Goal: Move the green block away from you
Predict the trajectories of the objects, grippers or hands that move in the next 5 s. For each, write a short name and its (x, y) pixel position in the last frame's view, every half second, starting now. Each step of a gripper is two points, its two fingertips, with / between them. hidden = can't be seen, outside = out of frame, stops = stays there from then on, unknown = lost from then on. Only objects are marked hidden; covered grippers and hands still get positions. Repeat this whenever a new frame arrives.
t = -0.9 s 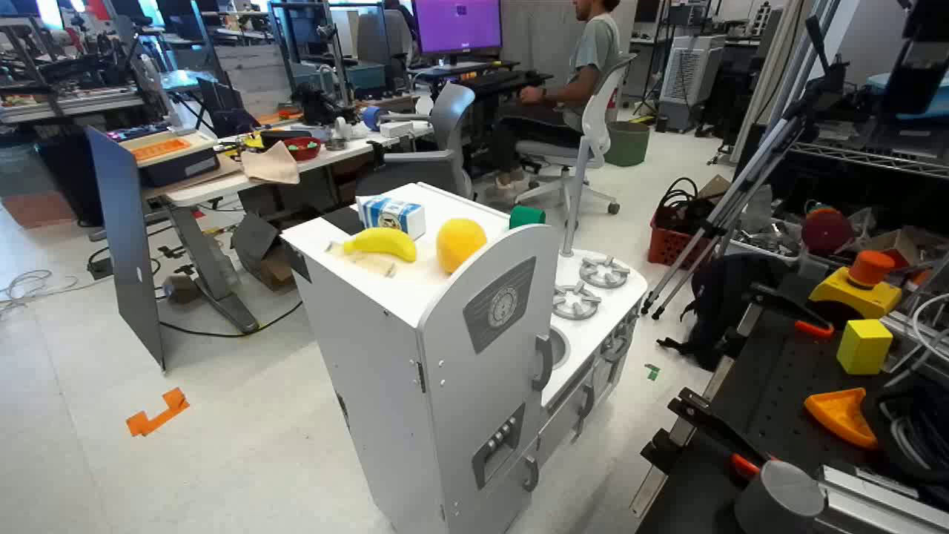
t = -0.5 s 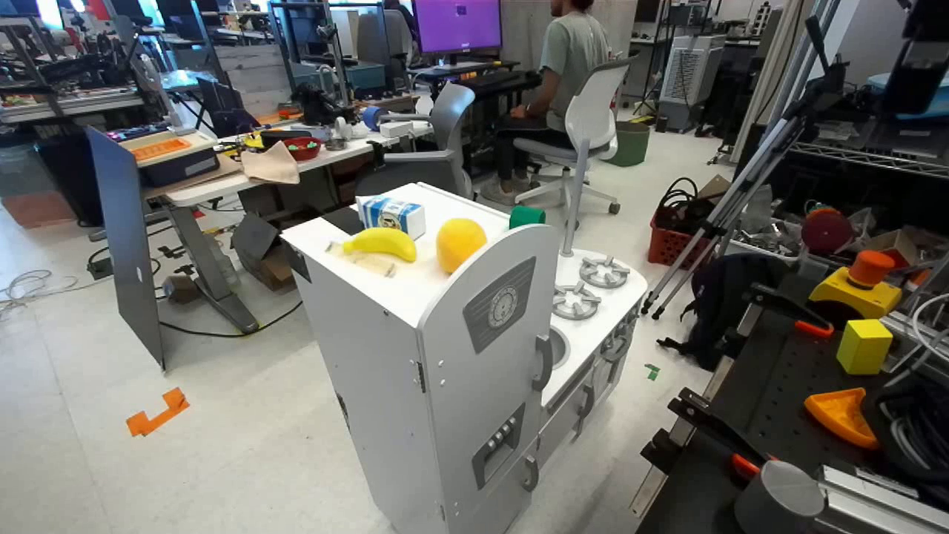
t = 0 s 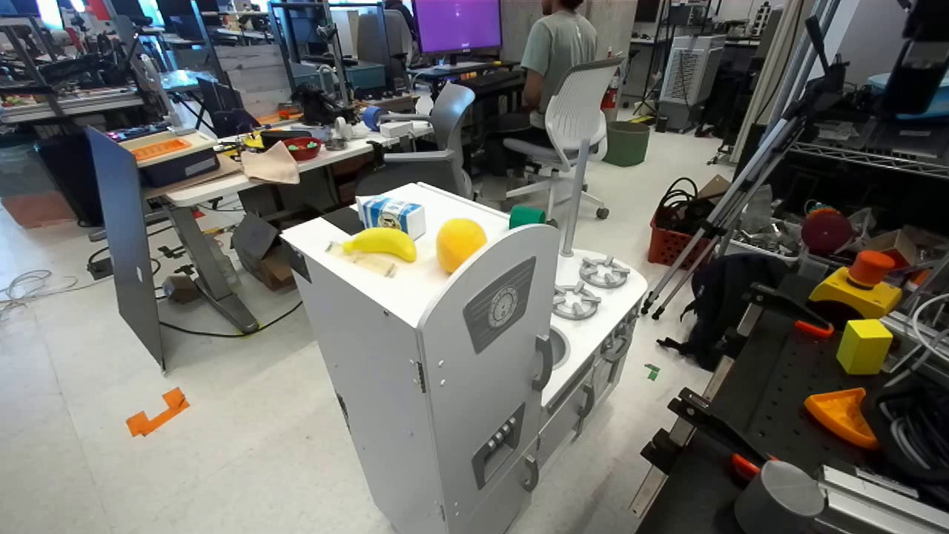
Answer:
green block: (526, 221) (526, 221) (526, 221) (526, 221) (526, 221) (526, 221) (526, 221) (519, 217) (492, 206) (434, 201) (405, 202)
gripper: (914, 84)/(903, 110) (881, 86)/(861, 109) (711, 134)/(659, 154) (604, 169)/(544, 186) (557, 181)/(500, 195) (555, 200)/(503, 216) (557, 211)/(503, 227) (543, 220)/(509, 230) (509, 205)/(473, 209) (449, 207)/(413, 203) (429, 213)/(381, 206)

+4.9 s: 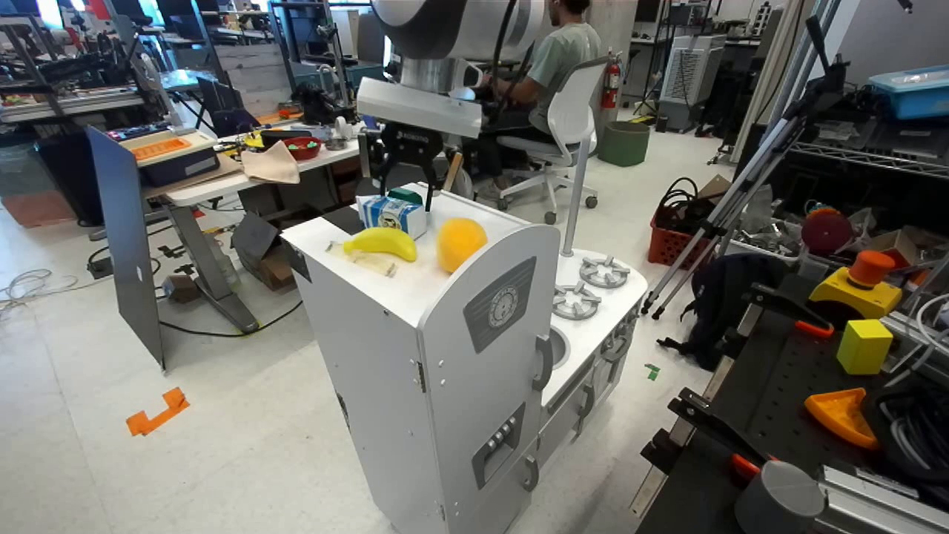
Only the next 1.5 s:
gripper: (425, 208)/(385, 202) (430, 210)/(373, 202) (414, 168)/(353, 154) (435, 122)/(364, 105)

